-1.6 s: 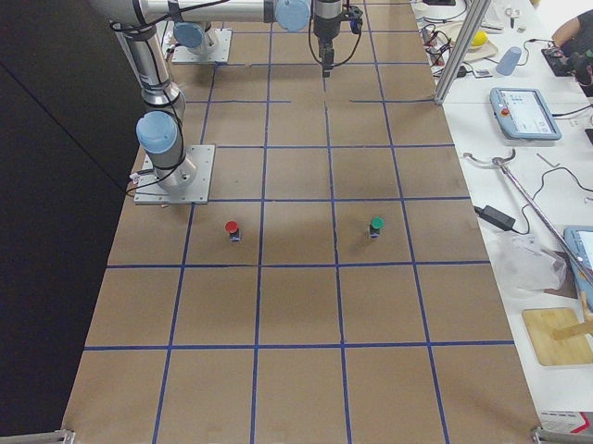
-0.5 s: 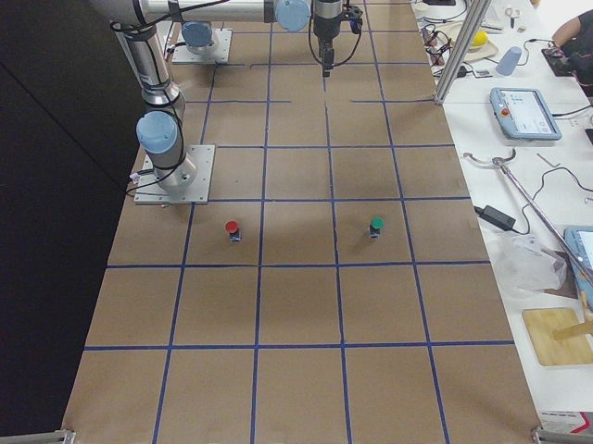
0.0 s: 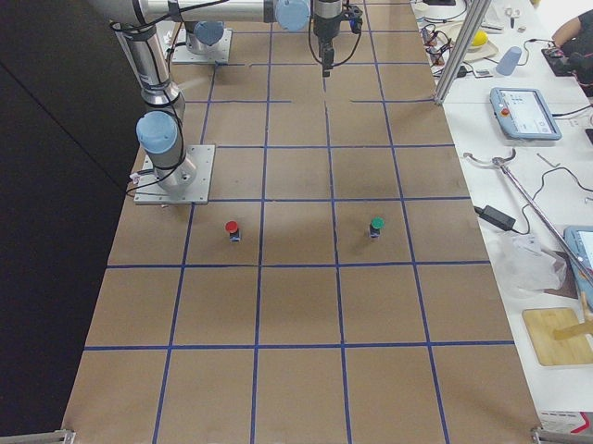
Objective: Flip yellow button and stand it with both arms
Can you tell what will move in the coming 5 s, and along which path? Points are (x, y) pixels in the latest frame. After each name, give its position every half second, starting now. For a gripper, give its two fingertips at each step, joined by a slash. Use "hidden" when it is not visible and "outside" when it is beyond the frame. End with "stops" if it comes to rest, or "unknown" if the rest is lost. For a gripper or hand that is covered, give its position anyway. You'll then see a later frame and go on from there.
robot's left gripper: outside/(309, 5) (318, 1)/(308, 9) (318, 4)/(307, 11) (319, 5)/(308, 12) (319, 7)/(309, 14) (317, 9)/(310, 14) (318, 6)/(314, 9) (318, 7)/(313, 9) (314, 11)/(310, 12) (315, 10)/(313, 7) outside
robot's right gripper: (322, 59)/(326, 76) (322, 59)/(325, 77) (322, 59)/(325, 77) (322, 59)/(325, 77) (322, 59)/(325, 77) (322, 59)/(325, 77) (322, 59)/(325, 77) (321, 59)/(324, 77) (321, 59)/(324, 77) (324, 65)/(325, 84) (320, 50)/(311, 75)

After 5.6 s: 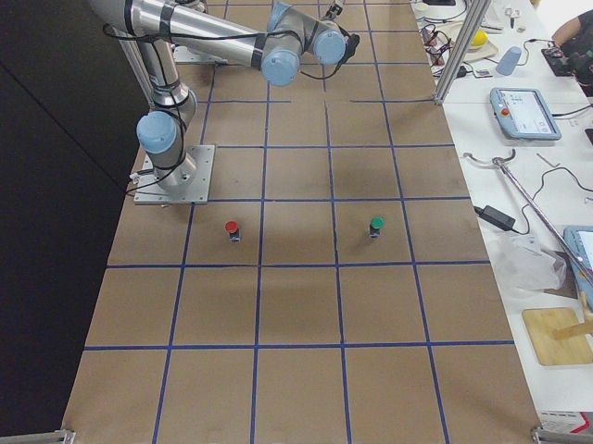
robot's right gripper: (333, 3)/(317, 28) outside/(315, 3) outside outside outside outside outside outside outside/(326, 7) (321, 23)/(322, 35) (307, 74)/(313, 83)

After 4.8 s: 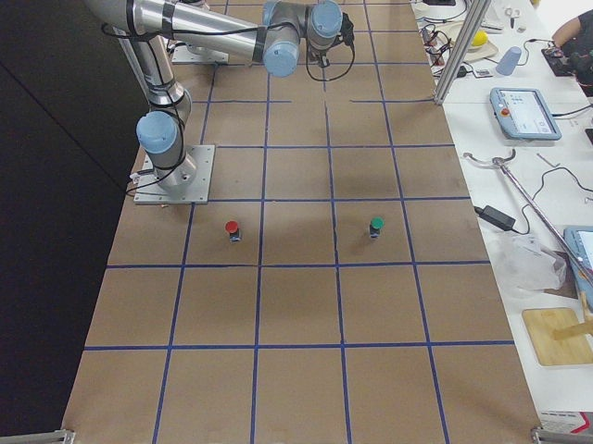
yellow push button: hidden hidden (304, 134) (299, 167) (299, 186) (298, 205) (297, 224) stops
robot's left gripper: outside outside/(329, 5) (328, 5)/(327, 16) outside/(324, 5) outside stops
robot's right gripper: (313, 51)/(317, 62) (302, 96)/(311, 102) (302, 130)/(313, 132) (295, 164)/(306, 161) (301, 195)/(308, 187) (294, 219)/(300, 209) (295, 225)/(301, 215) (296, 232)/(308, 211) (307, 210)/(323, 190) (308, 163)/(327, 147) (310, 113)/(335, 102)

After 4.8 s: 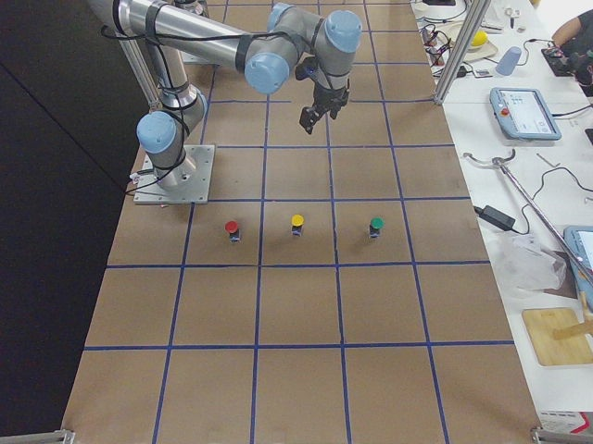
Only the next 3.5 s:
robot's right gripper: (309, 133)/(331, 120) (311, 90)/(339, 85) (314, 60)/(342, 69) (308, 43)/(326, 59) (313, 43)/(322, 60) (322, 46)/(325, 64) stops

